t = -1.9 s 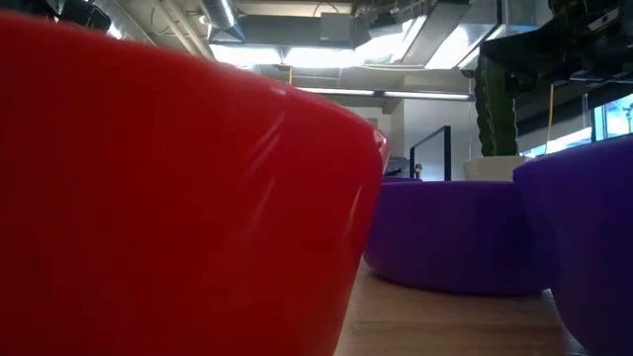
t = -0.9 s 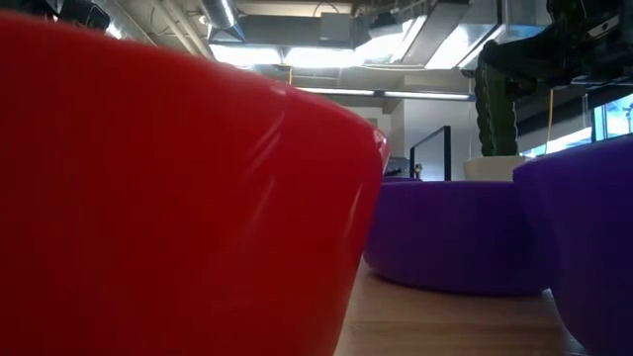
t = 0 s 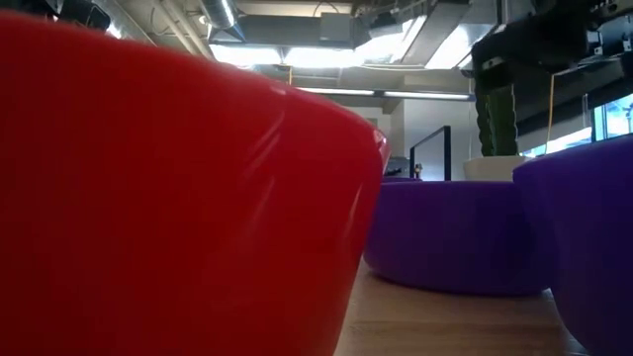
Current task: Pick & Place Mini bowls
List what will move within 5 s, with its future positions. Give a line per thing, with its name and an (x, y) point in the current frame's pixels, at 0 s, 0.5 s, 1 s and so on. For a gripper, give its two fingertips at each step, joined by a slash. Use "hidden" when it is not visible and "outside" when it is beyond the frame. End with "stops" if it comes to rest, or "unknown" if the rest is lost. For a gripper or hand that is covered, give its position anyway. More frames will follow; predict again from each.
purple mini bowl: hidden hidden hidden hidden hidden hidden (631, 99) (600, 116) (561, 138) (549, 71) (551, 68)
right gripper: (473, 51)/(481, 79) (508, 25)/(539, 47) outside outside (590, 170)/(627, 183) (597, 177)/(624, 183) (610, 99)/(627, 109) (591, 99)/(604, 112) (564, 124)/(574, 138) (560, 74)/(565, 93) (562, 76)/(567, 96)

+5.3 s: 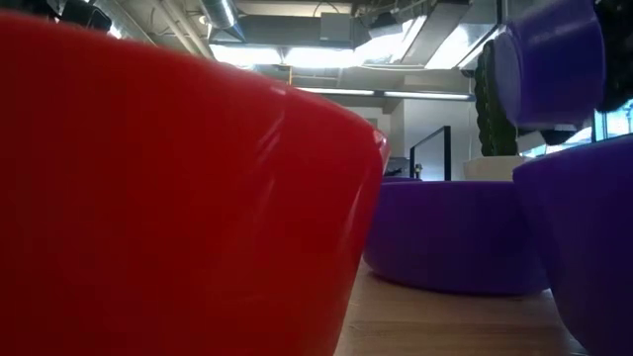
purple mini bowl: (550, 62) (466, 78) (382, 93) (386, 145) (395, 166) (397, 176) (397, 181) stops
right gripper: (559, 71)/(564, 91) (476, 82)/(481, 91) (393, 94)/(399, 91) (391, 140)/(397, 137) (395, 160)/(401, 157) (390, 163)/(399, 160) (369, 130)/(384, 129) (321, 15)/(351, 25) outside (480, 20)/(480, 49) (488, 21)/(487, 69)

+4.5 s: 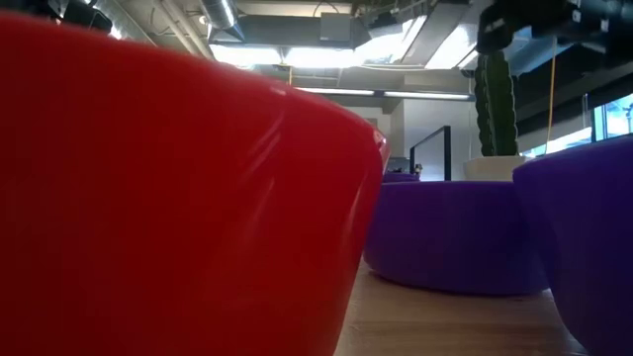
left gripper: (148, 74)/(114, 104) (148, 74)/(114, 104) (148, 74)/(114, 104) (148, 74)/(114, 104) (148, 74)/(114, 104) (148, 74)/(114, 104) (148, 74)/(114, 104) (148, 74)/(114, 104) (155, 64)/(114, 95) (163, 51)/(114, 84) (168, 0)/(139, 38)
right gripper: (480, 20)/(480, 49) (488, 21)/(487, 69) (490, 26)/(488, 81) (488, 32)/(487, 87) stops

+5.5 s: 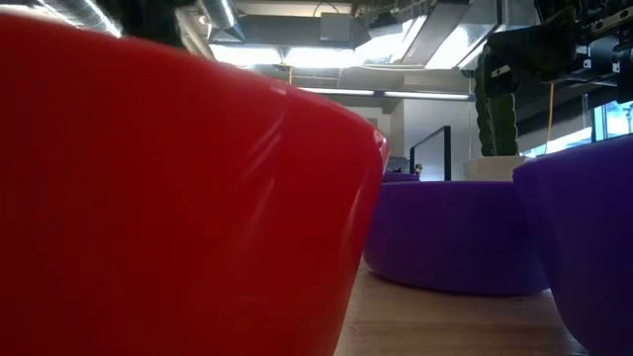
left gripper: (178, 64)/(143, 79) (169, 132)/(128, 141) (163, 193)/(119, 198) (158, 222)/(129, 222) (150, 190)/(135, 190) (136, 72)/(126, 80) (133, 37)/(124, 46) (141, 39)/(131, 47) (165, 59)/(155, 66) (212, 103)/(202, 107) (249, 148)/(239, 150)

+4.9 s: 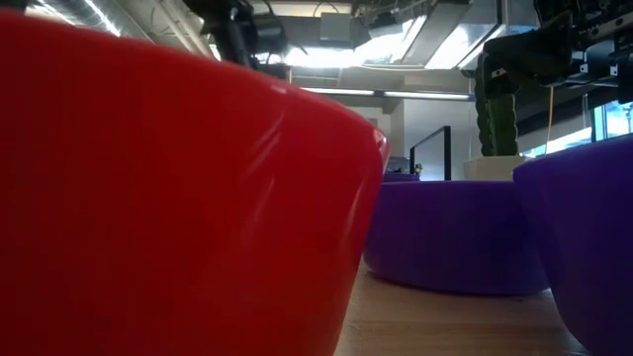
left gripper: (249, 138)/(239, 140) (249, 163)/(239, 165) (253, 174)/(241, 176) (259, 179)/(236, 181) (244, 111)/(208, 123) (212, 19)/(168, 46) (170, 48)/(129, 77) (151, 53)/(111, 84) (148, 44)/(109, 77) (149, 38)/(109, 72) (149, 37)/(109, 70)
right gripper: (485, 45)/(487, 95) (485, 45)/(487, 95) (485, 45)/(487, 95) (485, 45)/(487, 95) (485, 45)/(487, 95) (485, 46)/(487, 95) (485, 48)/(487, 98) (482, 59)/(488, 103) (475, 73)/(489, 109) (469, 81)/(491, 113) (470, 81)/(491, 113)

